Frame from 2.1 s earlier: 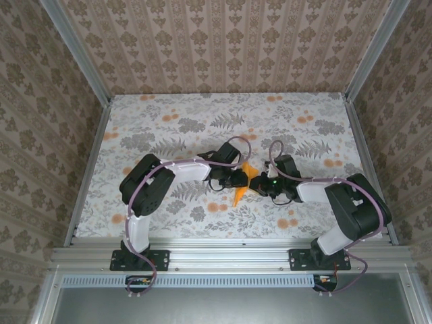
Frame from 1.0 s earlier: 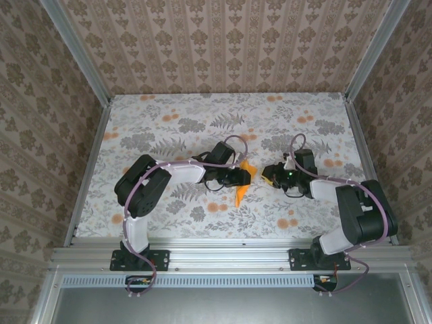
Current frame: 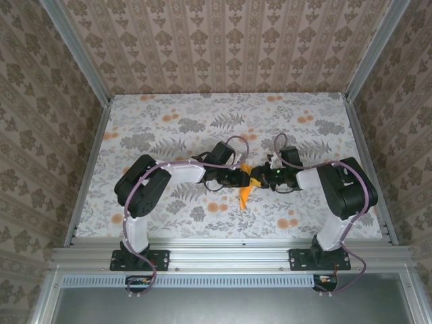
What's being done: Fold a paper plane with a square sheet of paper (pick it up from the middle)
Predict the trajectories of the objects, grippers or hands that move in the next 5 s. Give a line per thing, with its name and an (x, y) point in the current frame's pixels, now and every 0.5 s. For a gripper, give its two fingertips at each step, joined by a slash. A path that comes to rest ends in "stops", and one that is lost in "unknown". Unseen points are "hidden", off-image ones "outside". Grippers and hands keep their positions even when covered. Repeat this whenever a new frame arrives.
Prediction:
robot's left gripper: (244, 185)/(249, 184) (240, 187)/(247, 187) (237, 199)/(242, 200) (234, 204)/(238, 205) (236, 203)/(242, 205) (237, 204)/(240, 205) (235, 202)/(235, 203) (230, 200)/(234, 203) (232, 204)/(235, 205) (232, 205)/(233, 205) (229, 203)/(230, 204)

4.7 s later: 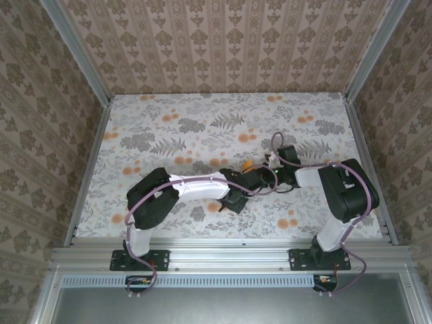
robot's left gripper: (230, 203)/(231, 204) (229, 203)/(232, 206) (228, 205)/(233, 210) (232, 195)/(238, 198) (239, 200)/(241, 200) (235, 202)/(237, 203) (235, 198)/(237, 199) (237, 201)/(239, 202) (240, 203)/(242, 204) stops
robot's right gripper: (248, 180)/(248, 180) (248, 182)/(248, 183) (249, 183)/(249, 183) (249, 183)/(249, 183) (249, 183)/(249, 183) (249, 183)/(249, 183) (249, 183)/(249, 183) (249, 183)/(249, 183) (249, 182)/(249, 183) (254, 180)/(257, 182) (248, 188)/(248, 188)

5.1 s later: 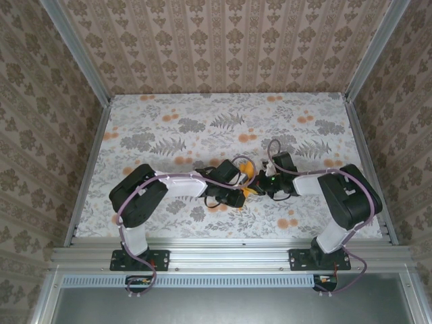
robot's left gripper: (239, 203)/(241, 204) (240, 204)/(242, 205) (241, 206)/(243, 207) (240, 214)/(243, 215) (239, 208)/(242, 209) (240, 190)/(242, 191) (240, 180)/(242, 181) stops
robot's right gripper: (245, 188)/(246, 188) (244, 188)/(244, 188) (244, 188)/(244, 189) (244, 188)/(244, 189) (244, 188)/(244, 189) (243, 188)/(244, 188) (243, 188)/(244, 188) (243, 188)/(244, 188) (243, 187)/(243, 187) (237, 190)/(237, 190) (237, 197)/(237, 197)

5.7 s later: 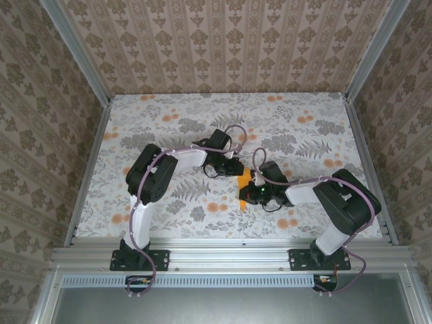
robot's left gripper: (240, 174)/(242, 174) (240, 171)/(242, 170) (240, 171)/(242, 171) (240, 171)/(242, 171) (240, 171)/(242, 171) (241, 168)/(244, 168) (239, 155)/(246, 155) (237, 181)/(247, 182) (237, 186)/(243, 187) (234, 187)/(237, 188) (234, 188)/(236, 188)
robot's right gripper: (238, 199)/(238, 199) (239, 201)/(240, 201) (243, 206)/(244, 206) (243, 208)/(244, 209) (244, 216)/(245, 216) (249, 211)/(249, 212) (251, 192)/(254, 194) (255, 183)/(260, 187) (255, 183)/(260, 187) (245, 191)/(251, 195) (239, 190)/(245, 194)

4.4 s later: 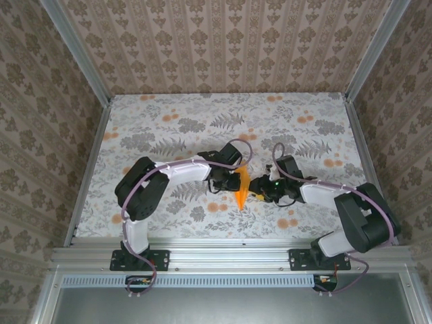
robot's left gripper: (234, 189)/(236, 189) (234, 187)/(236, 187) (232, 188)/(234, 188) (232, 189)/(234, 189) (235, 183)/(237, 183) (236, 184)/(238, 183) (234, 185)/(237, 184) (228, 181)/(234, 180) (210, 185)/(217, 183) stops
robot's right gripper: (247, 190)/(252, 194) (240, 189)/(246, 194) (237, 189)/(243, 193) (236, 191)/(243, 194) (237, 193)/(243, 196) (239, 192)/(243, 194) (242, 194)/(243, 195) (244, 190)/(245, 190) (239, 192)/(242, 192) stops

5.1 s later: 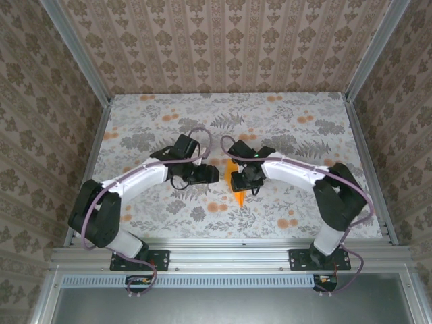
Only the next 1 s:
robot's left gripper: (206, 180)/(217, 179) (181, 157)/(202, 163) (136, 159)/(159, 159)
robot's right gripper: (236, 188)/(244, 187) (250, 169)/(265, 166) (285, 158)/(308, 159)

